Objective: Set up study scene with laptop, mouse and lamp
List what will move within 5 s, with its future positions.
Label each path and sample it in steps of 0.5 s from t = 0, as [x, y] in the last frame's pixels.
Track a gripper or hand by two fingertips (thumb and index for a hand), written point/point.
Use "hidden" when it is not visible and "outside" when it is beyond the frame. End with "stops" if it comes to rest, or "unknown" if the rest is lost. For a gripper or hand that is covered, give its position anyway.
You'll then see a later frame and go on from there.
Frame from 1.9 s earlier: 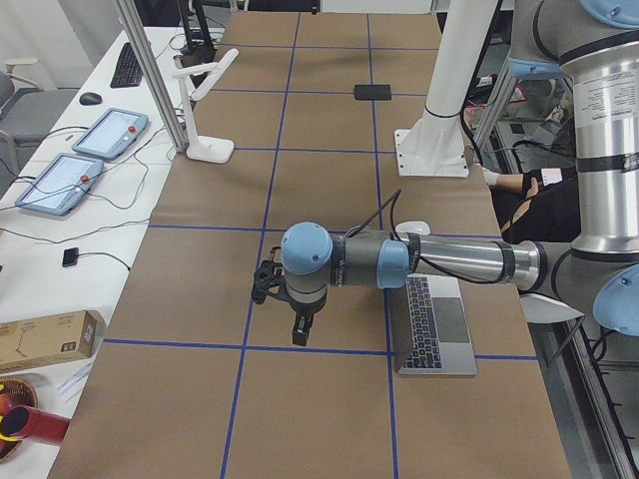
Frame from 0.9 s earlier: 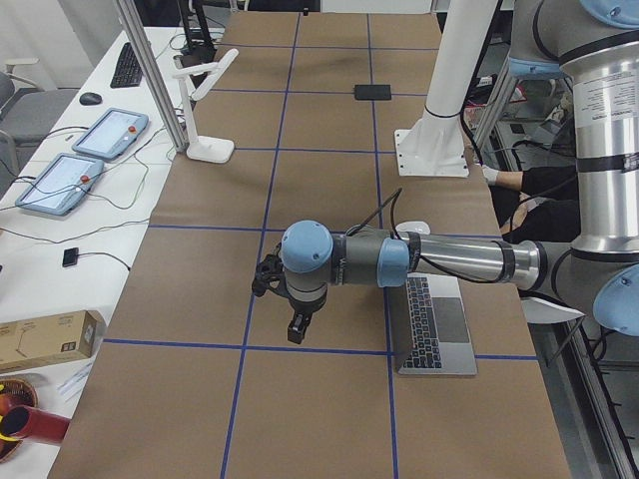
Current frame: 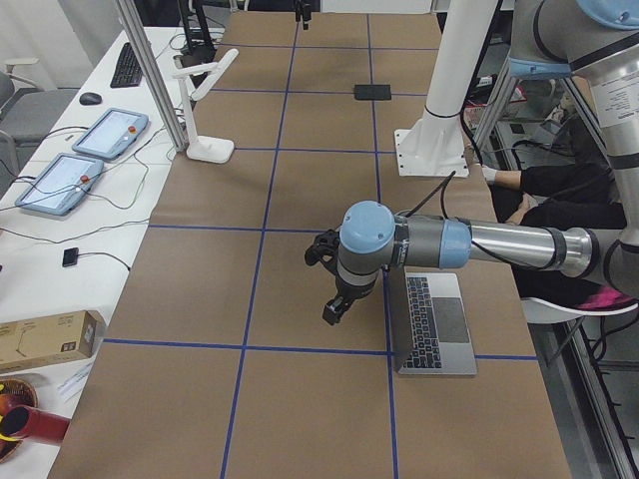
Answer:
hand on the left: [523, 200]/[529, 196] [523, 200]/[528, 195] [522, 200]/[528, 195] [522, 201]/[527, 195] [526, 197]/[529, 192] [534, 191]/[534, 183] [543, 184]/[540, 175] [562, 174]/[559, 165] [583, 164]/[580, 154] [588, 160]/[584, 150] [586, 157]/[582, 148]
robot's left gripper: [335, 319]/[360, 292] [358, 321]/[384, 296] [372, 312]/[397, 285] [384, 308]/[407, 280] [384, 305]/[410, 280] [384, 303]/[411, 280] [384, 305]/[410, 283] [377, 305]/[400, 288] [376, 305]/[400, 288] [386, 298]/[411, 278] [395, 292]/[419, 271]

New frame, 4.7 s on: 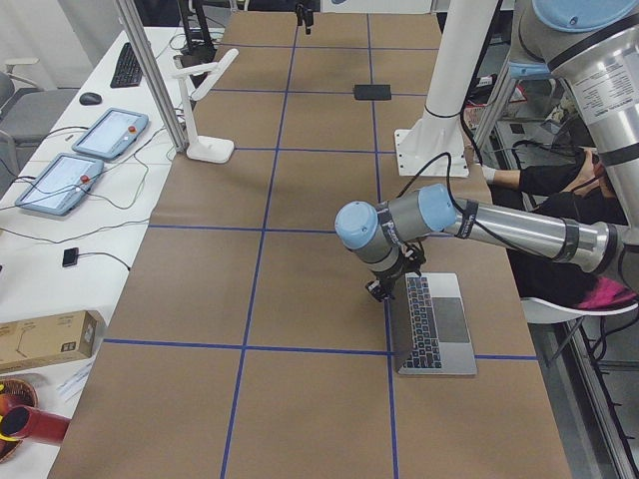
hand on the left: [589, 159]/[585, 149] [583, 156]/[580, 147] [574, 158]/[572, 149] [552, 173]/[551, 165] [518, 197]/[517, 190] [519, 200]/[517, 193] [519, 202]/[516, 196] [522, 203]/[517, 196] [527, 203]/[519, 195] [530, 202]/[520, 194] [524, 201]/[518, 195]
robot's left gripper: [393, 296]/[417, 275] [400, 293]/[423, 272] [407, 305]/[429, 282] [407, 311]/[429, 288] [398, 314]/[420, 292] [395, 313]/[416, 291] [387, 309]/[409, 289] [381, 304]/[399, 289] [371, 301]/[389, 289] [372, 302]/[389, 293] [374, 300]/[387, 294]

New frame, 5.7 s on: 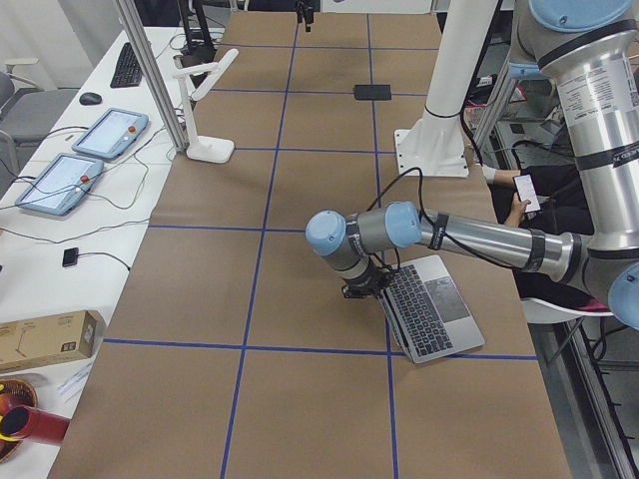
grey laptop: [423, 310] [423, 309] [418, 308] [411, 306] [380, 283] [349, 261] [319, 238] [316, 206] [314, 181] [310, 168] [303, 167]
robot's left gripper: [378, 296]/[380, 295] [379, 294]/[380, 294] [379, 291]/[381, 290] [372, 291]/[373, 290] [357, 285]/[359, 284] [315, 254]/[317, 252] [287, 211]/[289, 210] [283, 170]/[284, 169] [283, 139]/[284, 138] [283, 119]/[284, 119] [267, 124]/[269, 124]

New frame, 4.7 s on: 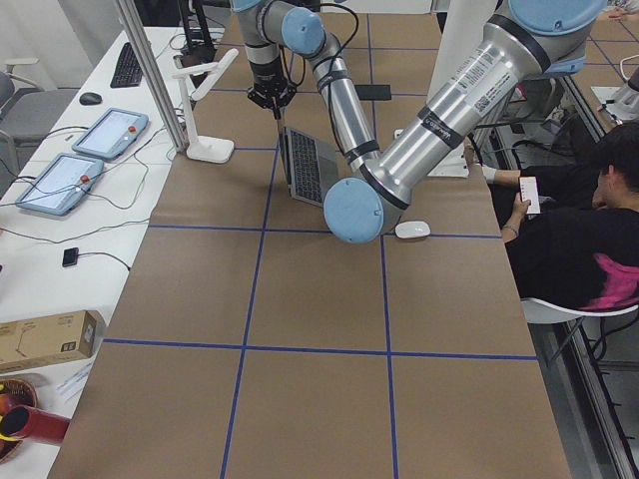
grey laptop: [308, 165] [300, 170] [292, 175] [287, 177] [283, 177] [282, 178] [282, 180] [282, 182] [281, 185] [278, 187] [276, 188]
robot's left gripper: [277, 119]/[278, 119] [264, 126]/[265, 126] [263, 125]/[265, 125] [265, 124]/[267, 124] [258, 129]/[260, 129] [255, 133]/[257, 133] [260, 133]/[262, 133] [258, 138]/[259, 138] [250, 148]/[251, 148] [249, 150]/[250, 151] [245, 144]/[256, 147]

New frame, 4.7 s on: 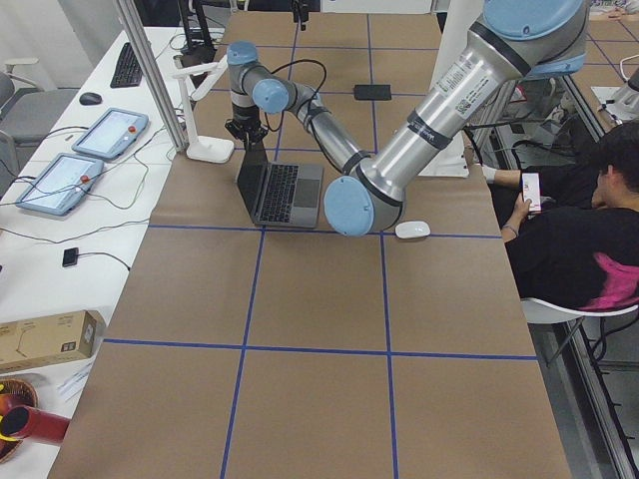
robot's left gripper: [248, 150]/[251, 150] [243, 141]/[259, 144] [254, 153]/[282, 153] [293, 179]/[313, 163] [334, 198]/[340, 175] [366, 213]/[367, 191] [382, 212]/[381, 190] stops
robot's right gripper: [305, 30]/[298, 22] [305, 29]/[298, 22] [307, 32]/[304, 25] [327, 47]/[326, 40] [357, 69]/[355, 63] [371, 76]/[368, 70] [377, 78]/[374, 72] [379, 82]/[376, 75] [382, 85]/[379, 79] [385, 88]/[382, 81] [388, 89]/[384, 84]

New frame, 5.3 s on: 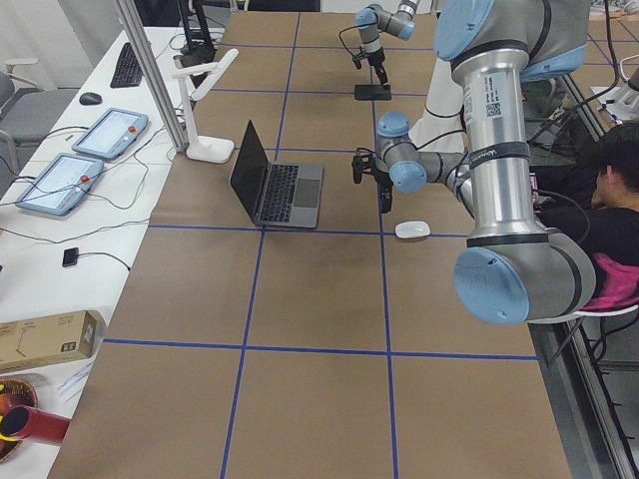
black mouse pad: [372, 92] [372, 92] [372, 93] [368, 91] [361, 89] [343, 80] [325, 70] [309, 63] [293, 56] [290, 64] [289, 70]
robot's right gripper: [388, 89]/[385, 84] [388, 89]/[386, 85] [388, 87]/[388, 86] [384, 85]/[384, 85] [374, 80]/[374, 80] [358, 69]/[357, 69] [337, 61]/[337, 61] [315, 51]/[315, 50] [306, 48]/[306, 47] [305, 54]/[305, 54] [305, 62]/[305, 61]

